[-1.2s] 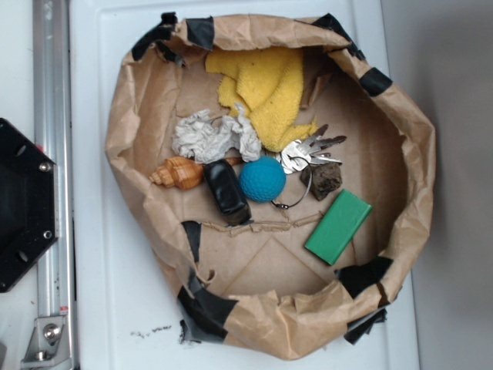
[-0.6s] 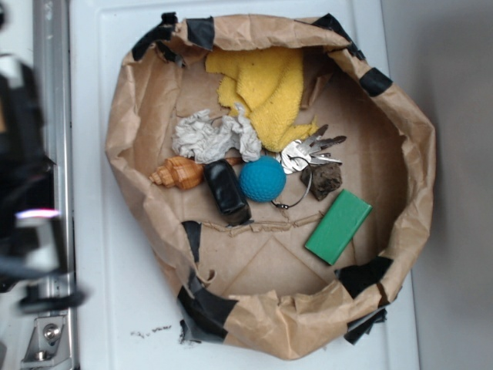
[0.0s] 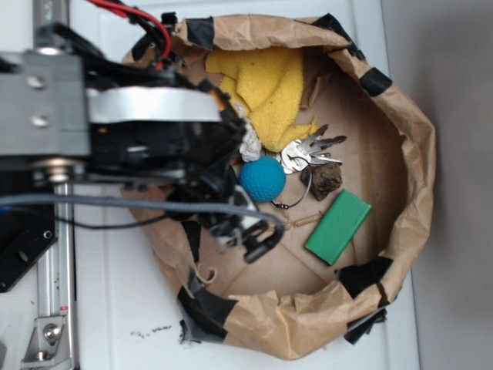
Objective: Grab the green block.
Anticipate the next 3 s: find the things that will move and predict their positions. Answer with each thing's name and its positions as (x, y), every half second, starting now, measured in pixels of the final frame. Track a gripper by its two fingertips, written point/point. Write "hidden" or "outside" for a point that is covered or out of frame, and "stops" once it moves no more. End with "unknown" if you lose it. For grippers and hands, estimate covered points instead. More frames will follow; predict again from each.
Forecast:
brown rock: (323, 180) (323, 180) hidden hidden hidden hidden (335, 177)
black robot gripper: (222, 127)/(171, 194) (297, 134)/(249, 198) (344, 172)/(297, 233) (355, 186)/(312, 246) (344, 180)/(305, 243) (315, 150)/(274, 216) (285, 119)/(243, 189)

